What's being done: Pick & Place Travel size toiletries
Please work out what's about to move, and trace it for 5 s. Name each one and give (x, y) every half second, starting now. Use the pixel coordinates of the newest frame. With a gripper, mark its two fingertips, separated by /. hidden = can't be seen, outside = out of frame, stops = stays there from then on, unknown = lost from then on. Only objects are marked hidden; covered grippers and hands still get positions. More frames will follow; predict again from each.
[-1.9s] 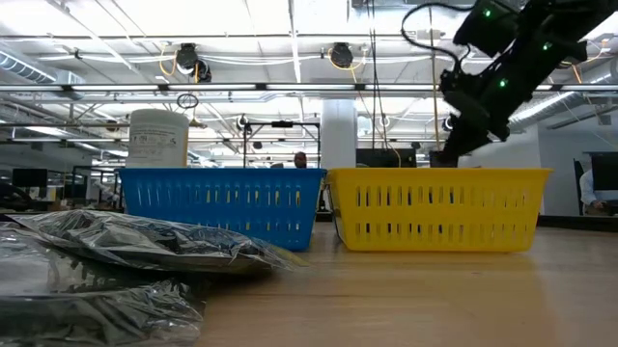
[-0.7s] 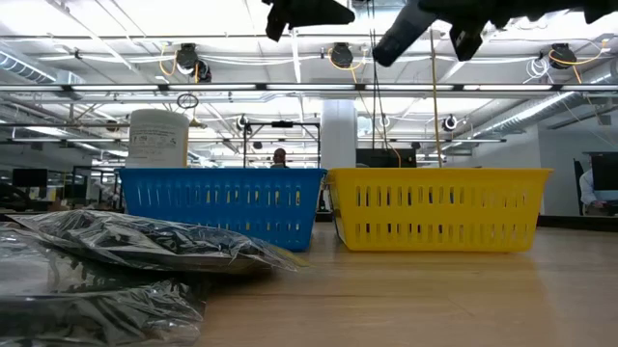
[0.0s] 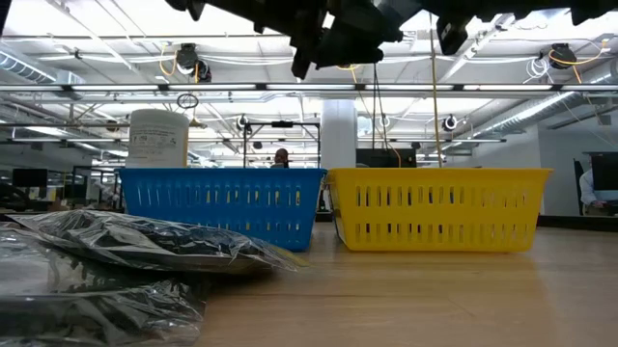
dark toiletry tube: (387, 20) (388, 21) (387, 27) (383, 45) (374, 70) (377, 108) hidden hidden hidden hidden hidden
robot's left gripper: (384, 52)/(397, 33) (387, 51)/(396, 38) (387, 52)/(394, 40) (382, 66)/(388, 56) (362, 102)/(370, 95) (369, 141)/(377, 136) (378, 163)/(387, 157) (376, 163)/(389, 153) (374, 163)/(387, 153) (379, 151)/(392, 140) (344, 145)/(357, 137)
robot's right gripper: outside (403, 1)/(403, 1) (404, 1)/(403, 2) outside outside outside outside outside outside outside outside/(410, 1)

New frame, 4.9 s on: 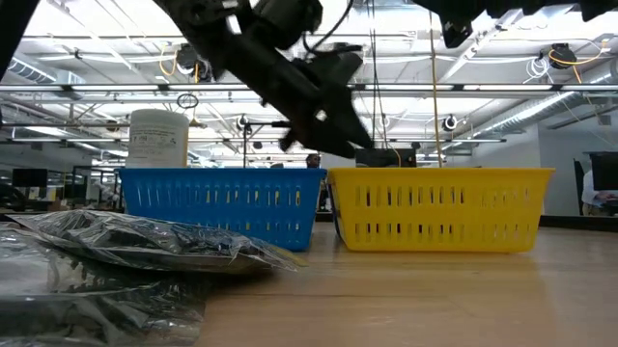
white and purple toiletry tube: hidden hidden hidden hidden hidden hidden hidden hidden hidden (189, 128) (259, 53)
robot's left gripper: (357, 151)/(369, 142) (275, 132)/(286, 130) (200, 132)/(208, 137) (168, 144)/(173, 148) (158, 150)/(161, 151) (141, 162)/(141, 164) (131, 175)/(129, 177) (131, 176)/(131, 176) (133, 170)/(133, 170) (184, 110)/(184, 110) (258, 33)/(258, 33)
robot's right gripper: outside/(410, 0) outside/(411, 5) outside/(411, 7) outside/(412, 8) outside/(412, 10) outside/(412, 10) outside/(412, 9) outside/(412, 10) outside/(412, 10) (421, 8)/(414, 22) (392, 17)/(388, 29)

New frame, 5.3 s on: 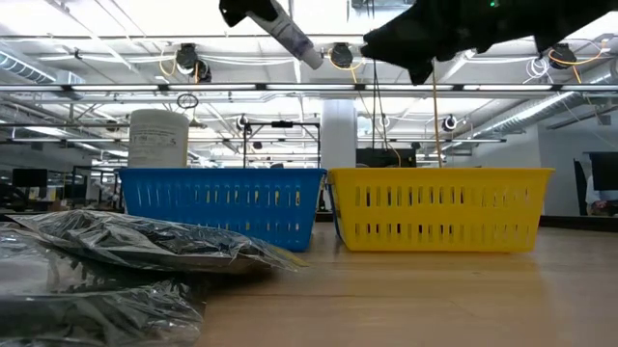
white and purple toiletry tube: (287, 32) (287, 32) (296, 23) (304, 17) (305, 20) (304, 25) (296, 55) (286, 90) (276, 126) (267, 155) (271, 175)
robot's left gripper: (275, 18)/(275, 18) (275, 18)/(275, 18) (283, 10)/(283, 10) (290, 2)/(290, 2) (289, 3)/(289, 3) (291, 7)/outside (300, 10)/outside stops
robot's right gripper: (360, 48)/(359, 58) (326, 57)/(327, 66) (314, 53)/(316, 66) (313, 52)/(315, 63) (314, 55)/(314, 59) (316, 63)/(316, 66) (326, 101)/(327, 104) (332, 125)/(334, 127) (296, 158)/(298, 160) (288, 167)/(289, 169) (286, 166)/(290, 170)

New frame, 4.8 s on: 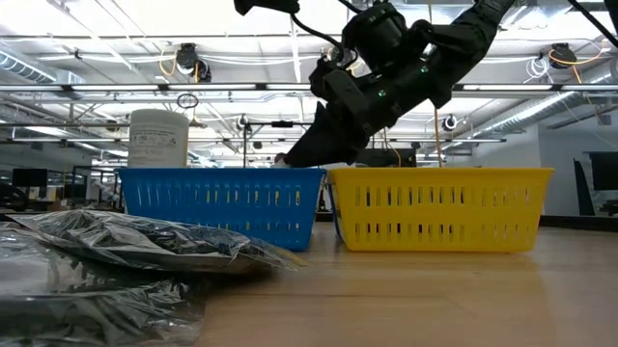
black eye mask in clear wrapper: (19, 258) (19, 258) (19, 258) (19, 258) (19, 258) (19, 258) (19, 258) (21, 257) (21, 227) (104, 90) (206, 26)
black eye mask in clear wrapper: (154, 243) (154, 243) (154, 243) (154, 243) (154, 243) (154, 243) (154, 243) (159, 244) (198, 240) (244, 248) (257, 254)
black eye mask in clear wrapper: (82, 307) (82, 307) (82, 307) (82, 307) (82, 307) (82, 307) (82, 307) (86, 306) (101, 297) (124, 296) (135, 307)
robot's left gripper: (300, 10)/outside (294, 16)/outside outside (83, 32)/outside outside outside outside outside outside outside outside
robot's right gripper: (287, 166)/(290, 171) (287, 166)/(290, 170) (287, 166)/(289, 170) (304, 76)/(300, 87) (381, 5)/(371, 21) outside/(389, 16) outside/(389, 12) outside/(388, 8) outside/(388, 9) outside/(388, 8) outside

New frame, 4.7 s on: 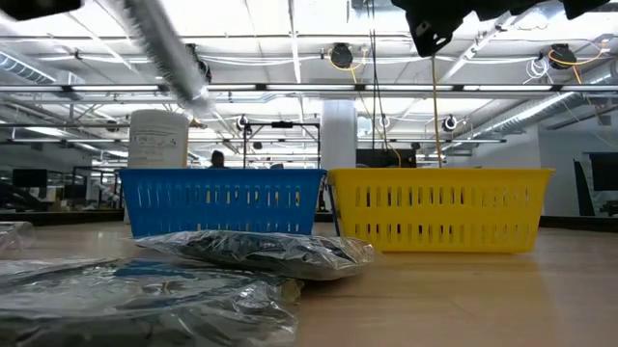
black eye mask in clear wrapper: (157, 34) (239, 20) (320, 7) (363, 2) (379, 2) (383, 4) (384, 16) (400, 47) (422, 85) (445, 123) (434, 163)
robot's right gripper: outside/(386, 3) outside outside outside outside outside (361, 5)/(358, 9) (401, 70)/(398, 73) (443, 117)/(441, 119) (444, 132)/(442, 134) (448, 124)/(437, 138)

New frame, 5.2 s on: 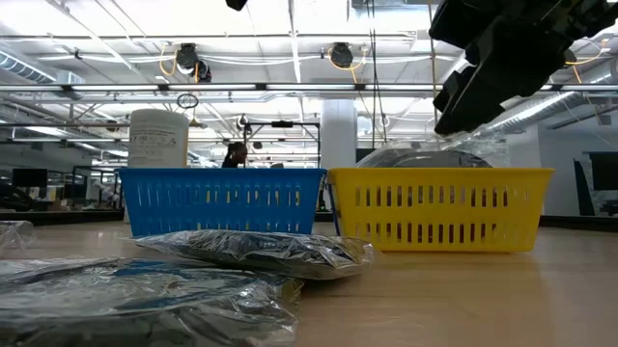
black eye mask in clear wrapper: (430, 179) (432, 227) stops
robot's right gripper: (448, 124)/(436, 138) (442, 107)/(432, 121) (530, 85)/(519, 102) outside outside outside outside outside outside outside outside

